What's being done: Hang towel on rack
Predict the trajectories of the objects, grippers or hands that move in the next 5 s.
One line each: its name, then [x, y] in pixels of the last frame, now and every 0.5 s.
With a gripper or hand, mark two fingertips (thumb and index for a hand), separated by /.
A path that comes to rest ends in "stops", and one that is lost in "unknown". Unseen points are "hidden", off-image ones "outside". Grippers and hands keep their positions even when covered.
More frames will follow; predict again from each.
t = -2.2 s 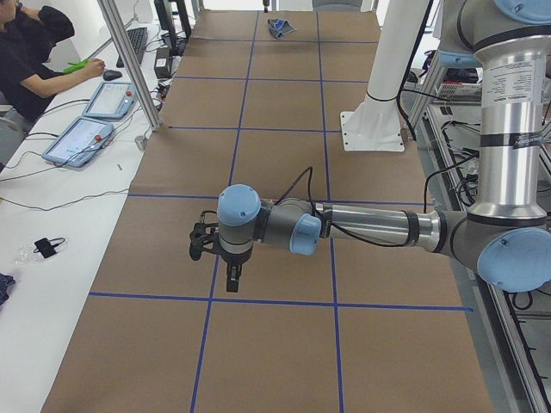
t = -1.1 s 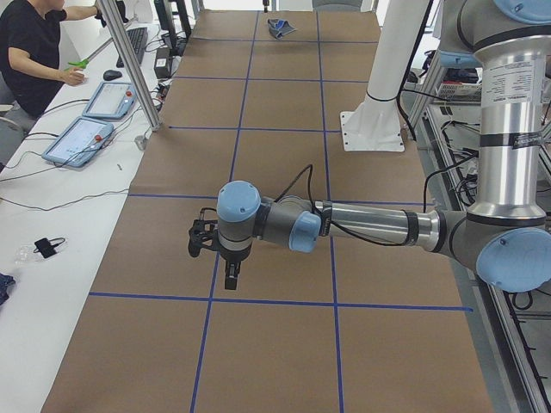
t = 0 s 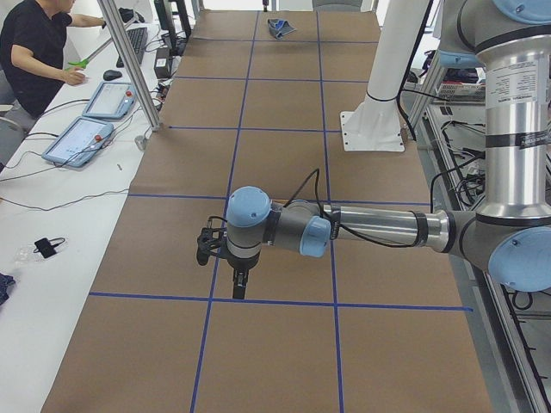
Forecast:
hand on the left: [82, 70]/[88, 78] [68, 75]/[74, 82] [55, 80]/[60, 86] [42, 86]/[46, 90] [46, 93]/[50, 98] [51, 101]/[54, 105] [50, 100]/[51, 105] [48, 101]/[48, 107] [47, 102]/[45, 109] [45, 104]/[42, 112] [42, 99]/[42, 106]
hand on the right: [107, 23]/[113, 22] [88, 35]/[94, 35] [69, 48]/[76, 49] [51, 60]/[57, 63] [62, 60]/[69, 62] [75, 60]/[81, 60] [66, 63]/[72, 65] [64, 63]/[70, 64] [66, 60]/[71, 60] [68, 58]/[73, 56] [66, 63]/[72, 61]
robot's left gripper: [241, 288]/[244, 258] [237, 280]/[242, 250] stops
robot's right gripper: [259, 20]/[261, 14] [260, 20]/[262, 15] [261, 19]/[262, 12] [264, 24]/[264, 15] [267, 28]/[266, 20] [265, 30]/[264, 22] [264, 32]/[266, 24] [265, 32]/[267, 25] [266, 33]/[267, 27] [267, 35]/[268, 29] [267, 35]/[267, 33]

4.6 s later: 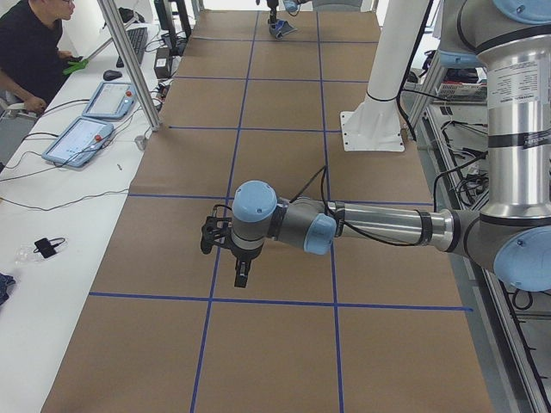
grey and blue towel: [281, 28] [279, 28] [273, 27] [260, 24] [249, 26] [240, 35] [236, 44] [235, 54] [235, 65] stops
hand on the left: [45, 104]/[42, 112] [42, 98]/[42, 105] [43, 94]/[45, 100] [52, 93]/[55, 98] [57, 91]/[61, 95] stops
hand on the right: [68, 58]/[73, 56] [66, 64]/[72, 62] [64, 71]/[71, 68] [63, 79]/[68, 77] [62, 84]/[66, 83] stops
robot's left gripper: [240, 281]/[245, 251] [240, 280]/[244, 250] [239, 279]/[244, 249] [230, 269]/[235, 240] [215, 232]/[215, 204] [219, 170]/[212, 149] [235, 129]/[221, 111] [247, 115]/[233, 98] [248, 107]/[234, 91] [249, 97]/[234, 81] [250, 88]/[234, 73]
robot's right gripper: [267, 35]/[268, 29] [267, 35]/[267, 34] [264, 33]/[264, 32] [254, 18]/[254, 17] [245, 5]/[245, 5] [233, 13]/[234, 13] [230, 27]/[230, 27] [225, 38]/[225, 38] [228, 51]/[228, 51] stops

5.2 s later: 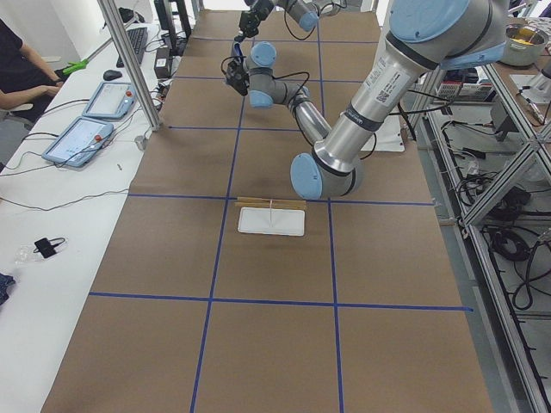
grey and blue towel: [237, 66] [236, 66] [237, 67] [238, 67] [240, 75] [229, 89] [224, 106] [222, 124] [226, 141] [233, 154] [246, 171]
robot's left gripper: [251, 86]/[234, 71] [254, 84]/[238, 70] [252, 81]/[242, 72] [246, 78]/[246, 77] [245, 78]/[245, 78] [233, 81]/[233, 80] [217, 90]/[217, 89] [216, 101]/[215, 101] [221, 119]/[220, 118] [235, 141]/[235, 140] [250, 162]/[250, 161]
robot's right gripper: [230, 51]/[230, 51] [230, 50]/[230, 50] [230, 50]/[230, 51] [231, 50]/[231, 50] [231, 50]/[233, 53] [233, 43]/[239, 51] [232, 40]/[238, 46] [231, 40]/[236, 43] [230, 32]/[233, 30] [232, 24]/[233, 16] [235, 19]/[234, 9]

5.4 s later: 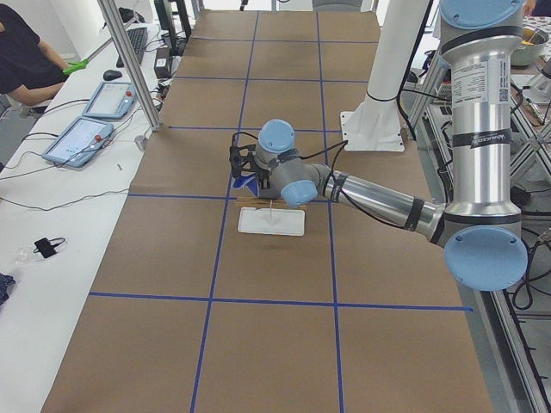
grey and blue towel: [256, 184] [257, 190] [258, 195] [259, 199] stops
robot's left gripper: [258, 176]/[258, 175] [263, 189]/[263, 189] [265, 202]/[265, 201] [265, 213]/[265, 213] [265, 218]/[265, 218] [260, 223]/[260, 216] [261, 233]/[262, 207] [265, 248]/[267, 221] [255, 278]/[260, 248] [229, 314]/[236, 282] [230, 315]/[235, 283]
robot's right gripper: [235, 18]/[234, 9] [235, 18]/[234, 8] [235, 18]/[234, 8] [234, 18]/[234, 8] [234, 18]/[234, 8] [234, 17]/[234, 8] [235, 16]/[234, 7] [235, 15]/[234, 6] [239, 7]/outside [251, 5]/outside [268, 11]/[268, 3]

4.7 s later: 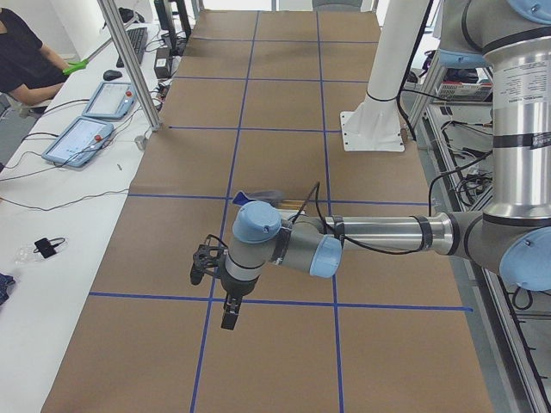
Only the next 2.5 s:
robot's left gripper: [226, 324]/[233, 292] [229, 306]/[234, 274] [231, 300]/[235, 268] [233, 303]/[237, 271] [231, 294]/[233, 263] [232, 293]/[234, 262]
robot's right gripper: [258, 7]/outside [269, 12]/[269, 5] [273, 20]/[274, 13] [271, 20]/[274, 14] [268, 16]/[270, 11] [268, 15]/[270, 10]

